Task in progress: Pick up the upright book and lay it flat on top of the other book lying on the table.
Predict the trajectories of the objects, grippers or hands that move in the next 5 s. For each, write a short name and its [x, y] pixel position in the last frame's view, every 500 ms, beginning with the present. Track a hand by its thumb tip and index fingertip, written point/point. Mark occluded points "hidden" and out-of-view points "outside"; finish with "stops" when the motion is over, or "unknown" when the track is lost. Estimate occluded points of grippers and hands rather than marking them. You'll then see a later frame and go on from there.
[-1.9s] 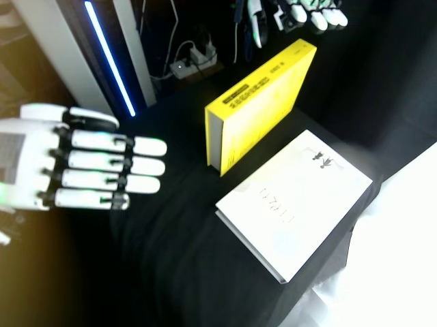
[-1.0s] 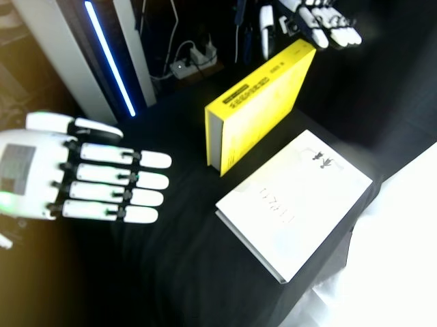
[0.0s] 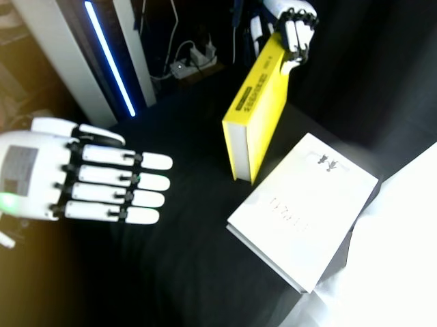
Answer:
yellow book: [260, 108] [245, 92] [247, 89] [242, 97] [242, 97] [243, 97] [238, 99] [238, 98] [235, 99] [235, 100] [240, 100]
left robot hand: [124, 142]/[172, 163] [128, 145]/[175, 165] [135, 127]/[184, 133] [175, 85]/[213, 66] [189, 76]/[224, 54] [194, 77]/[229, 59] [189, 85]/[228, 72] [189, 90]/[227, 83] [187, 103]/[226, 100] [186, 110]/[224, 109] [187, 119]/[228, 120]
right robot hand: [259, 57]/[283, 72] [243, 38]/[269, 52] [256, 29]/[280, 35] [256, 42]/[279, 46] [256, 42]/[277, 44] [255, 40]/[275, 40] [254, 41]/[274, 43] [256, 41]/[273, 42] [253, 40]/[270, 40] [255, 40]/[273, 40] [256, 38]/[273, 37]

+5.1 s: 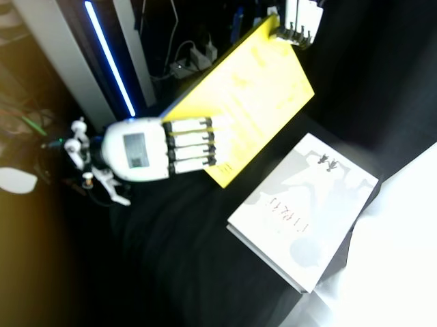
yellow book: [241, 100] [238, 104] [237, 105] [232, 107] [220, 112] [217, 116] [226, 115] [239, 106] [254, 106] [271, 119] [281, 139]
left robot hand: [188, 121]/[229, 122] [186, 128]/[226, 130] [185, 133]/[223, 137] [181, 132]/[218, 138] [169, 123]/[206, 132] [163, 106]/[198, 114] [172, 88]/[204, 92] [183, 68]/[210, 68] [205, 59]/[231, 54] [243, 66]/[274, 56] [250, 92]/[277, 88]
right robot hand: [255, 38]/[272, 36] [252, 39]/[270, 39] [248, 42]/[272, 45] [240, 44]/[293, 31] [239, 45]/[307, 10] [247, 49]/[316, 18] [250, 54]/[317, 28] [250, 53]/[313, 31] [249, 55]/[309, 35] [247, 60]/[303, 41] [246, 65]/[301, 40]

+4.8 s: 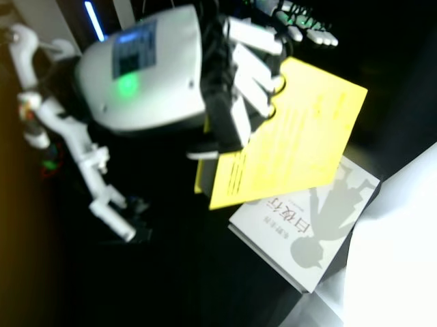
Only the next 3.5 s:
yellow book: [277, 131] [287, 151] [295, 159] [300, 166] [303, 174] [305, 184] [306, 190] [306, 190]
left robot hand: [248, 78]/[279, 67] [252, 113]/[272, 120] [257, 141]/[272, 170] [265, 156]/[285, 185] [265, 176]/[292, 204] [254, 203]/[290, 229] [224, 189]/[278, 213] [190, 144]/[262, 167]

